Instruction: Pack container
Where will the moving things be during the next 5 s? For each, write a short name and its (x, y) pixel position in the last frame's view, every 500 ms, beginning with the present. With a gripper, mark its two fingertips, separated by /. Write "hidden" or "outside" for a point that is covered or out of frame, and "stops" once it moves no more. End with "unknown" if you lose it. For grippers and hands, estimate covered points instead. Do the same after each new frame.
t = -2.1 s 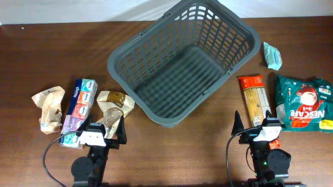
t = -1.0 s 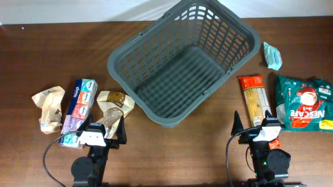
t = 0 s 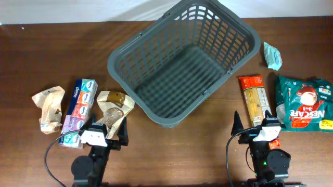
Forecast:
robot's left gripper: (98, 116)/(124, 119) (81, 108)/(114, 111) (72, 107)/(108, 107) (103, 96)/(131, 100) (134, 91)/(134, 91) (160, 112)/(160, 112) (183, 139)/(183, 139) (183, 137)/(183, 137) (186, 134)/(186, 134) (187, 129)/(187, 129) (185, 127)/(185, 127)
robot's right gripper: (237, 112)/(264, 111) (236, 112)/(263, 111) (236, 112)/(263, 111) (236, 112)/(263, 111) (236, 112)/(263, 111) (236, 112)/(263, 111) (238, 111)/(263, 111) (240, 111)/(266, 104) (231, 105)/(259, 97) (241, 49)/(271, 41) (245, 34)/(245, 34)

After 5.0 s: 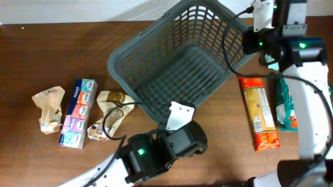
grey plastic basket: (184, 62) (182, 58) (183, 55) (190, 52) (194, 52) (194, 52) (194, 52) (188, 53) (182, 53) (178, 53) (178, 53)
robot's left gripper: (185, 127)/(185, 127) (181, 121)/(181, 121) (160, 111)/(160, 111) (143, 99)/(143, 99) (132, 96)/(132, 96) (100, 107)/(100, 107) (97, 109)/(97, 109) (97, 109)/(97, 109) (97, 109)/(97, 109) (107, 103)/(111, 102) (126, 85)/(132, 85)
robot's right gripper: (245, 34)/(245, 34) (242, 42)/(242, 42) (233, 54)/(233, 54) (231, 66)/(231, 66) (228, 56)/(228, 56) (285, 41)/(285, 41) (272, 44)/(272, 44) (249, 43)/(249, 43) (254, 48)/(254, 48) (311, 59)/outside (324, 66)/outside

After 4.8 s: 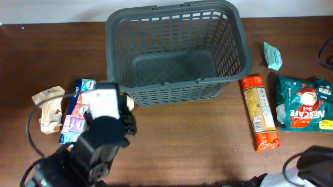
green Nescafe coffee bag: (306, 104) (306, 104) (306, 104) (306, 104) (306, 104) (304, 105) (303, 106) (302, 106) (297, 106) (291, 106) (285, 104)
orange spaghetti packet: (259, 113) (259, 113) (259, 113) (259, 113) (259, 113) (259, 113) (259, 113) (259, 113) (258, 113) (254, 114) (249, 115)
robot's left gripper: (120, 94)/(125, 94) (134, 74)/(141, 75) (133, 70)/(144, 71) stops
robot's right gripper: (328, 62)/outside (328, 71)/outside (316, 80)/outside (300, 85)/(322, 92) (301, 88)/(317, 93) (304, 90)/(307, 91) (297, 81)/(320, 89) (322, 93)/outside (301, 92)/(314, 100) (295, 96)/(298, 97) (293, 94)/(293, 94)

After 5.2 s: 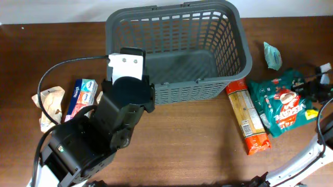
green Nescafe coffee bag: (283, 103) (311, 72) (289, 8) (225, 15) (165, 27) (159, 41) (162, 62) (167, 67) (171, 71) stops
robot's left gripper: (133, 69)/(144, 70) (134, 69)/(145, 70) (134, 72)/(144, 73) (92, 81)/(104, 81) (93, 80)/(105, 81) (93, 80)/(105, 81) (93, 80)/(105, 81) (93, 80)/(105, 81) (93, 80)/(105, 81) (94, 80)/(106, 82) (96, 82)/(110, 84)
robot's right gripper: (293, 89)/(293, 89) outside outside outside outside (159, 12)/(160, 12) (147, 3)/(165, 23) outside/(206, 2) (247, 8)/(278, 13) (257, 41)/(291, 40) (254, 80)/(283, 78)

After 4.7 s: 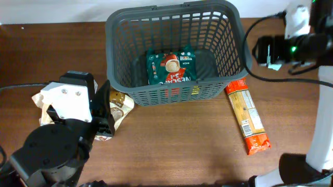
orange spaghetti packet: (247, 115) (247, 115) (247, 115) (247, 115) (247, 115) (247, 115) (248, 112) (250, 86) (253, 54) (255, 22) (185, 48)
robot's left gripper: (95, 81)/(108, 83) (102, 82)/(117, 87) (82, 84)/(97, 89) (68, 89)/(81, 91) (59, 93)/(99, 97) (64, 106)/(102, 109) stops
robot's right gripper: (254, 56)/(285, 54) (246, 96)/(273, 93) (241, 107)/(266, 103) (240, 110)/(264, 107) (236, 113)/(258, 110) (234, 116)/(256, 114) (245, 114)/(250, 113) (249, 112)/(251, 112) (286, 67)/(288, 67) (244, 20)/(247, 18) (175, 46)/(176, 43)

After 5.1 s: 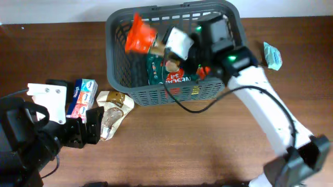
orange spaghetti packet: (171, 53) (173, 60) (176, 68) (178, 75) stops
small light teal packet: (273, 56) (273, 56) (273, 56) (273, 56) (273, 56) (273, 56) (273, 56) (270, 57) (273, 53) (278, 32) (258, 8)
robot's right gripper: (172, 55)/(173, 52) (176, 71)/(184, 46) (181, 52)/(200, 25) (272, 21)/(310, 12) (280, 31)/(308, 32) (268, 46)/(291, 48) (262, 55)/(282, 57) (266, 56)/(276, 57) (269, 57)/(272, 58) (290, 14)/(293, 14) (228, 13)/(230, 11)

